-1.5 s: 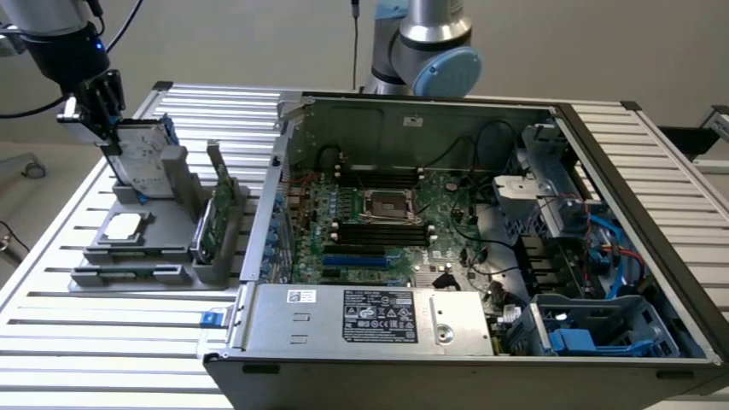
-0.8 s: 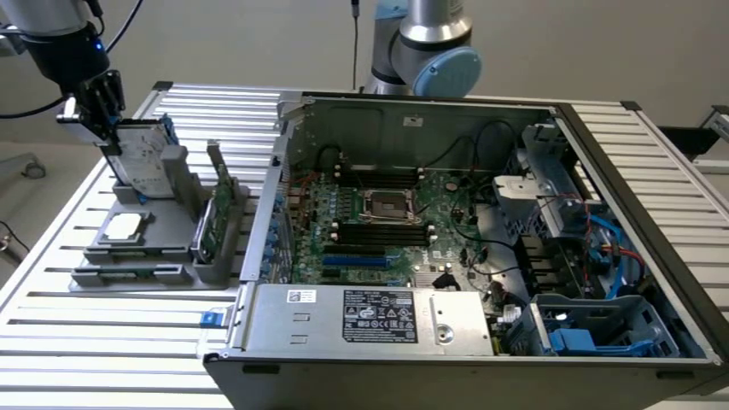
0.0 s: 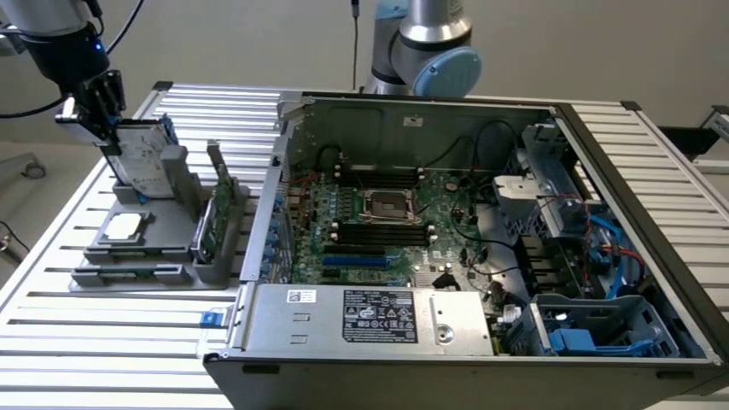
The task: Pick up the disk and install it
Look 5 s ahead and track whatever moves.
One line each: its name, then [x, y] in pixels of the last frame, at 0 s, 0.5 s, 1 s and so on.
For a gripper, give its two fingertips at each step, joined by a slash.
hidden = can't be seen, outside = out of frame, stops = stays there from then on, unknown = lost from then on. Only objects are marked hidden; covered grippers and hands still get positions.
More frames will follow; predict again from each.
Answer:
hard disk in blue caddy: [148, 161] [148, 161] [148, 161] [145, 156] [141, 149] [136, 139] [130, 124] [126, 110] [124, 96] [130, 80] [136, 65]
gripper: [123, 147]/[117, 157] [123, 147]/[117, 157] [123, 147]/[117, 157] [122, 146]/[117, 155] [117, 136]/[111, 145] [110, 123]/[104, 133] [103, 110]/[96, 119] [96, 96]/[88, 105] [95, 81]/[87, 91] [101, 66]/[93, 75] [109, 50]/[101, 59]

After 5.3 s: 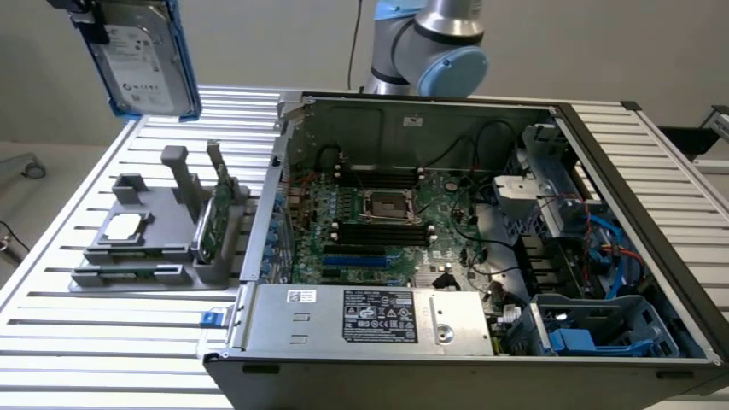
hard disk in blue caddy: [139, 56] [149, 44] [158, 33] [169, 24] [185, 22] [199, 22] [213, 26] [227, 31] [243, 35] [263, 39] [285, 44]
gripper: [112, 41]/[104, 50] [115, 24]/[107, 32] [121, 9]/[112, 17] [134, 1]/[126, 10] outside/[143, 6] outside/[161, 5] [178, 2]/[172, 11] [192, 7]/[186, 17] [209, 12]/[204, 22] [230, 17]/[225, 27] [252, 22]/[248, 33]

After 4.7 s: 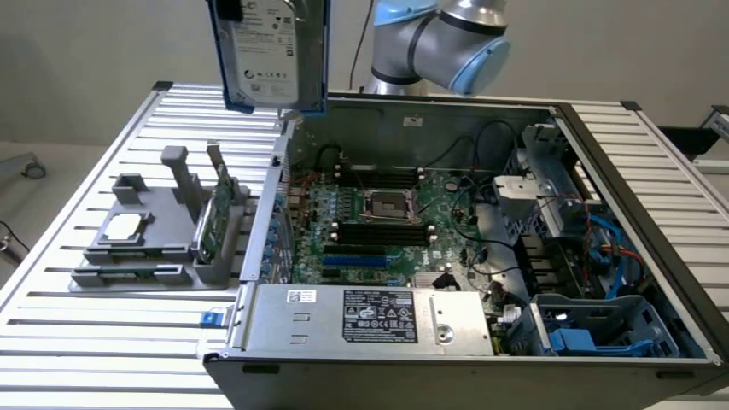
hard disk in blue caddy: [271, 41] [294, 46] [318, 50] [341, 55] [364, 60] [392, 65] [421, 71] [451, 77] [480, 83] [504, 90] [529, 97]
gripper: [239, 19]/[234, 29] [261, 24]/[257, 35] [283, 29]/[281, 40] [306, 34]/[305, 46] [330, 40]/[330, 52] [355, 46]/[355, 59] [380, 52]/[382, 65] [406, 59]/[409, 72] [433, 65]/[437, 79] [460, 72]/[465, 87] [486, 80]/[494, 96]

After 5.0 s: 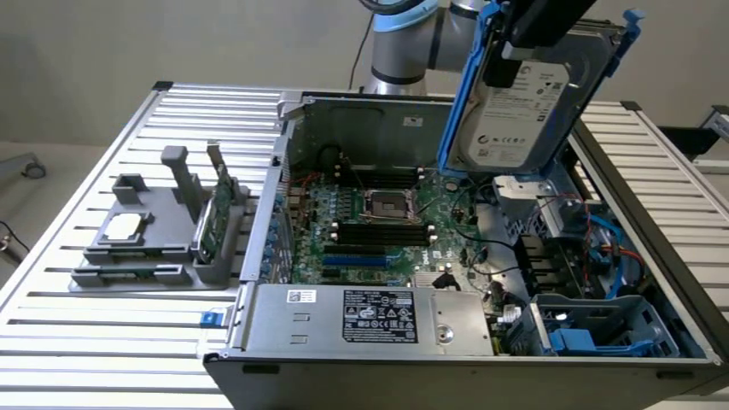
hard disk in blue caddy: [529, 97] [555, 107] [581, 118] [600, 128] [620, 140] [637, 153] [654, 169] [670, 184] [674, 191] [679, 199] [683, 207]
gripper: [486, 80]/[494, 96] [512, 89]/[520, 105] [535, 100]/[545, 117] [555, 113]/[566, 130] [575, 126]/[587, 145] [594, 140]/[607, 160] [611, 155]/[626, 176] [629, 171]/[645, 194] [647, 188]/[665, 213] [651, 196]/[669, 221] [646, 197]/[663, 223]

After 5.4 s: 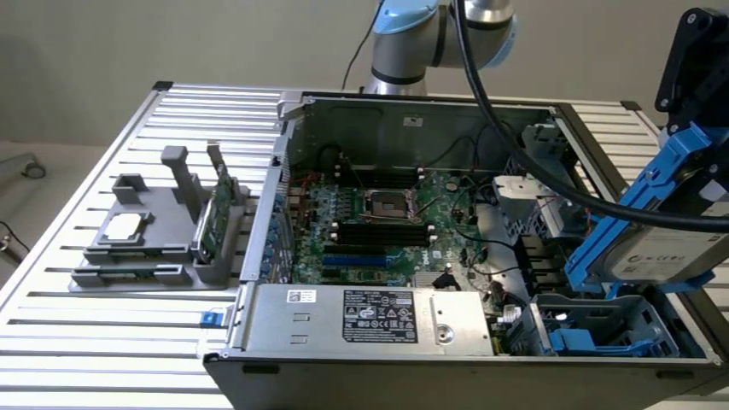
hard disk in blue caddy: [687, 213] [682, 218] [677, 224] [671, 229] [666, 235] [657, 241] [650, 247] [648, 252] [645, 258] [643, 264] [641, 268]
gripper: [645, 197]/[663, 223] [645, 197]/[663, 223] [644, 199]/[661, 225] [637, 207]/[653, 232] [629, 215]/[644, 240] [622, 222]/[636, 247] [616, 228]/[629, 253] [614, 232]/[627, 257] [613, 237]/[626, 263] [612, 243]/[624, 268] [610, 247]/[622, 272]

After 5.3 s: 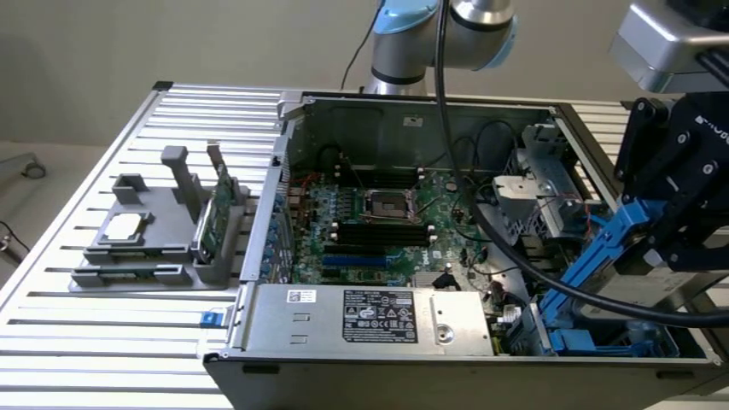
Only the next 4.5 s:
hard disk in blue caddy: [640, 270] [638, 273] [636, 275] [633, 278] [631, 281] [627, 284] [622, 290] [613, 300] [587, 324] [580, 334]
gripper: [609, 249]/[621, 275] [606, 252]/[618, 277] [604, 253]/[616, 278] [602, 255]/[613, 280] [600, 257]/[612, 282] [598, 260]/[609, 285] [596, 261]/[609, 288] [594, 260]/[610, 294] stops

